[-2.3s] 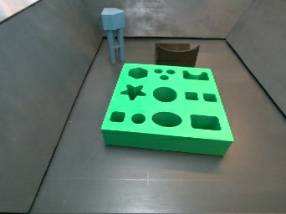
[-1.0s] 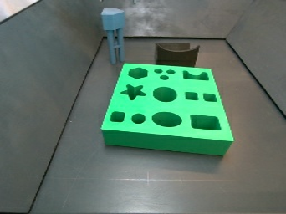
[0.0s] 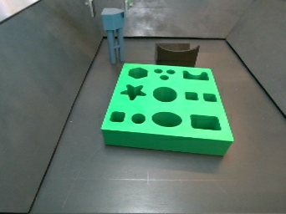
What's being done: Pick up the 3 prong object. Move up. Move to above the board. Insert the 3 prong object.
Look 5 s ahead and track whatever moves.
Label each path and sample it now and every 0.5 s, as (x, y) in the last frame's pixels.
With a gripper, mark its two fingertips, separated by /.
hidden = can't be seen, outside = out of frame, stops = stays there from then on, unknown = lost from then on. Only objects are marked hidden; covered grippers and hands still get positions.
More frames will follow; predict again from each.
blue three-prong object: (114, 34) (113, 34) (113, 34) (111, 34) (108, 33) (107, 32) (106, 21) (105, 10) (104, 4) (111, 2) (126, 0)
gripper: (126, 17)/(97, 16) (123, 23)/(95, 23) (123, 23)/(95, 24) (118, 22)/(101, 23) (114, 22)/(102, 22) (114, 22)/(101, 23) (113, 9)/(100, 9) outside outside outside outside

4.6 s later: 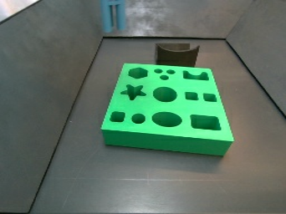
blue three-prong object: (113, 2) (129, 0) (142, 0) (158, 2) (155, 4) (160, 7) (167, 16) (172, 24) (171, 29) (172, 36) (172, 41)
gripper: outside outside outside outside outside outside outside (187, 3)/(171, 4) (186, 9)/(169, 11) (186, 19)/(170, 20) (186, 23)/(170, 25)

